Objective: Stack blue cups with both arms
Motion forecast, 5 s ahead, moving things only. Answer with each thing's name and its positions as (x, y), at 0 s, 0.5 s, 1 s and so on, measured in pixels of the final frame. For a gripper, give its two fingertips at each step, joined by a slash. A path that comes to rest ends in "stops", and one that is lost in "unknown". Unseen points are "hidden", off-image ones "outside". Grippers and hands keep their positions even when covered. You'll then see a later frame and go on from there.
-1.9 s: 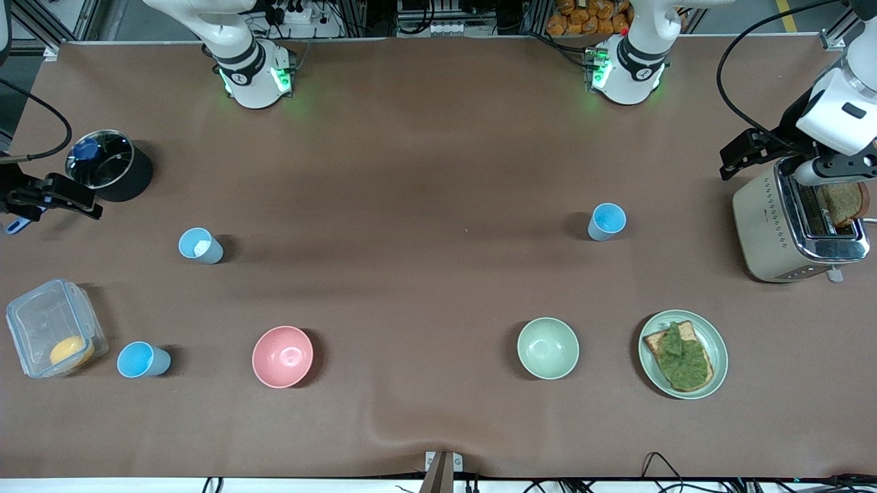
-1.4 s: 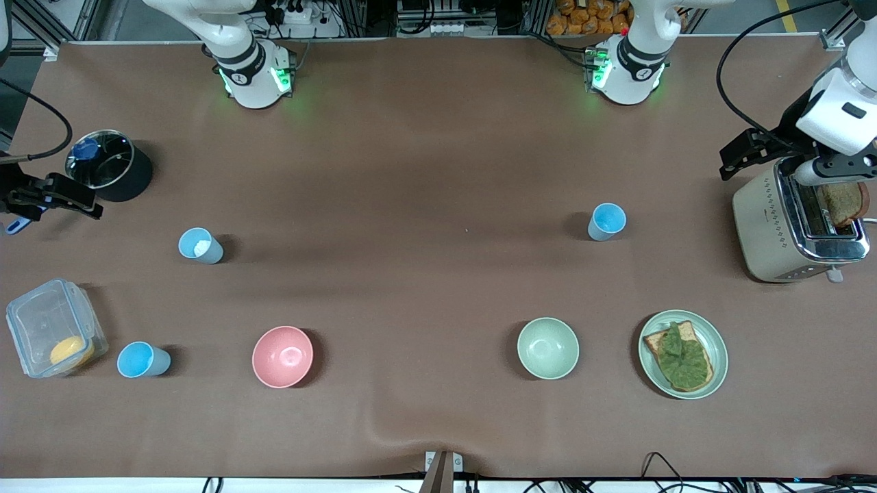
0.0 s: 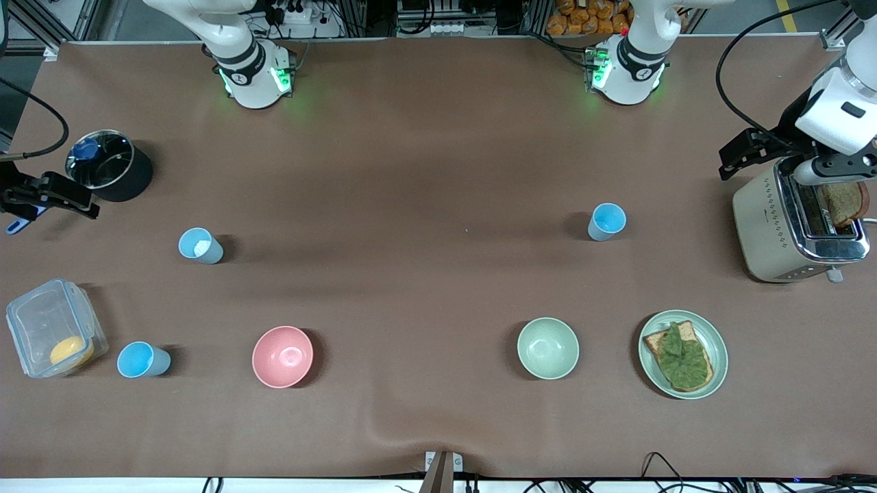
robot's right gripper: (38, 215)/(95, 214) (38, 215)/(95, 214) (39, 215)/(95, 213) (39, 215)/(95, 213) (39, 214)/(96, 213) (40, 213)/(97, 212) (47, 217)/(103, 215) (55, 222)/(110, 220) (120, 244)/(166, 243) (172, 236)/(211, 235) (185, 237)/(222, 235)

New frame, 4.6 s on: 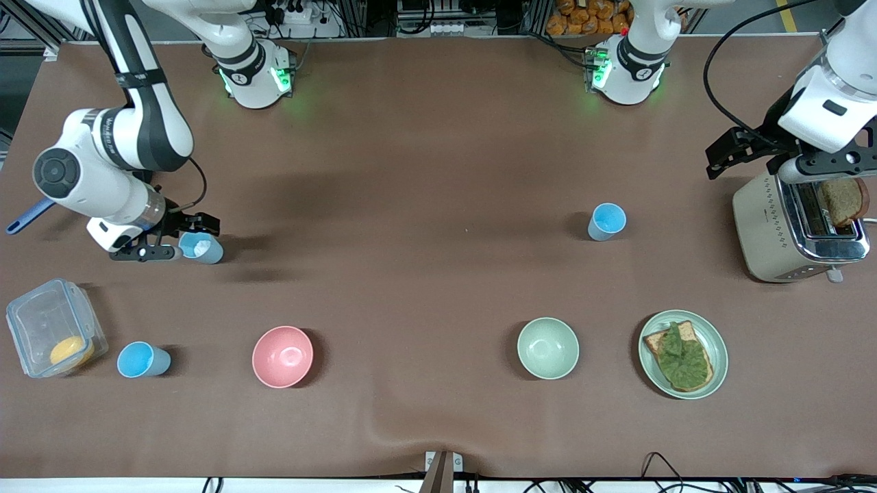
light blue cup with white inside: (200, 245) (202, 247) (204, 249) (214, 250) (229, 250) (245, 250) hidden hidden hidden hidden hidden
robot's left gripper: (712, 175)/(766, 170) (714, 176)/(768, 170) (712, 175)/(766, 169) (709, 175)/(763, 169) (704, 174)/(759, 168) (704, 174)/(758, 168) (702, 174)/(757, 168) (689, 175)/(742, 166) (688, 175)/(741, 166) (688, 175)/(741, 166) (676, 171)/(730, 164)
robot's right gripper: (177, 233)/(215, 232) (188, 237)/(224, 236) (196, 239)/(232, 238) (206, 241)/(226, 241) (210, 244)/(211, 244) (219, 244)/(221, 244) (339, 242)/(340, 242) (424, 217)/(425, 217) (460, 212)/(461, 213) (458, 218)/(460, 219) (443, 217)/(465, 230)

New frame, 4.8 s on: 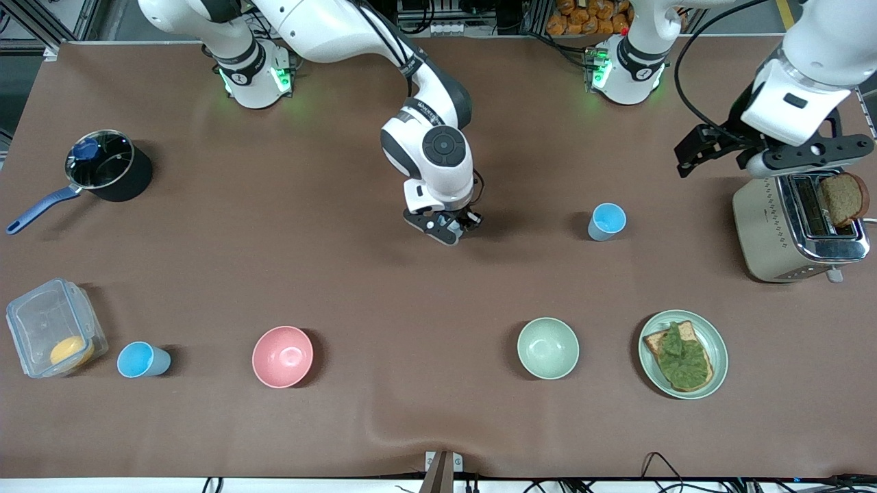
robot's left gripper: (683, 173)/(736, 165) (679, 171)/(733, 163) (690, 179)/(743, 169) (680, 206)/(730, 197) (657, 211)/(707, 203) (619, 228)/(662, 223) (590, 225)/(628, 223) (577, 225)/(614, 224) (575, 226)/(608, 225) (580, 226)/(599, 226) (591, 226)/(592, 226)
robot's right gripper: (448, 219)/(462, 226) (414, 228)/(445, 250) (305, 243)/(343, 262) (131, 207)/(175, 216) (79, 205)/(128, 207) (56, 197)/(106, 200) (58, 193)/(108, 194) (44, 192)/(101, 192) stops

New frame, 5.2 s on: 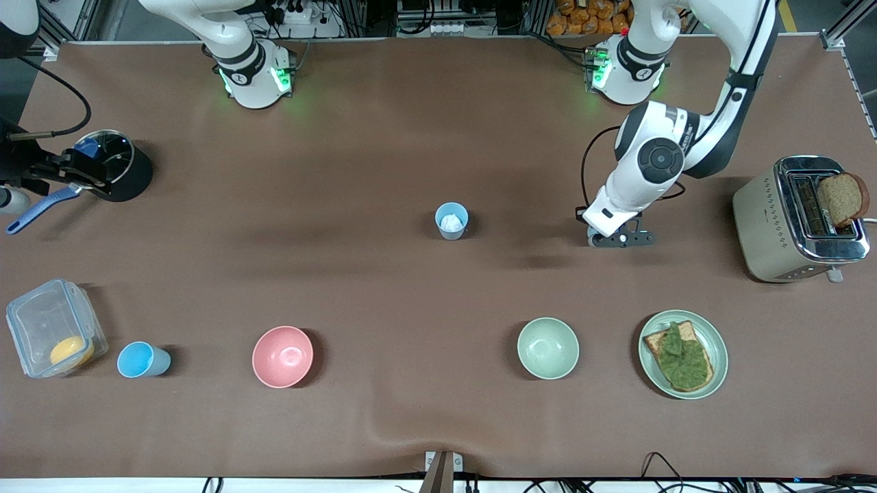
blue cup: (607, 222) (585, 225) (530, 215) (488, 204) (469, 200) (460, 205) (457, 209) (455, 212) stops
robot's left gripper: (593, 224)/(594, 224) (580, 221)/(581, 221) (518, 205)/(519, 205) (465, 195)/(466, 195) (451, 194)/(452, 194) (441, 197)/(443, 197) (441, 204)/(442, 204) (436, 203)/(437, 203) (429, 204)/(443, 203) (424, 209)/(453, 207) (465, 210)/(509, 201)

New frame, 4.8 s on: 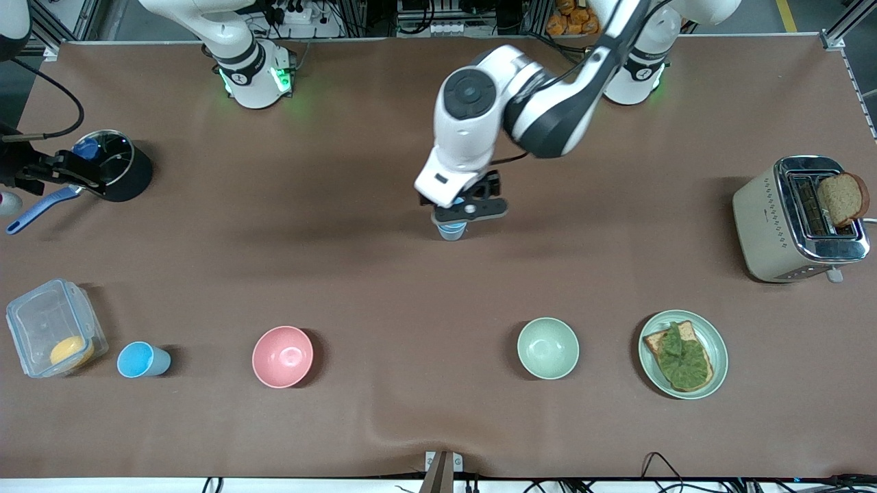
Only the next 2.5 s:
robot's left gripper: (437, 206)/(479, 200) (564, 201)/(611, 191) (697, 175)/(751, 169) (715, 153)/(770, 150) (722, 154)/(776, 149) (736, 157)/(791, 152)
robot's right gripper: (45, 190)/(101, 189) (47, 189)/(103, 188) (50, 189)/(106, 188) (62, 190)/(115, 188) stops

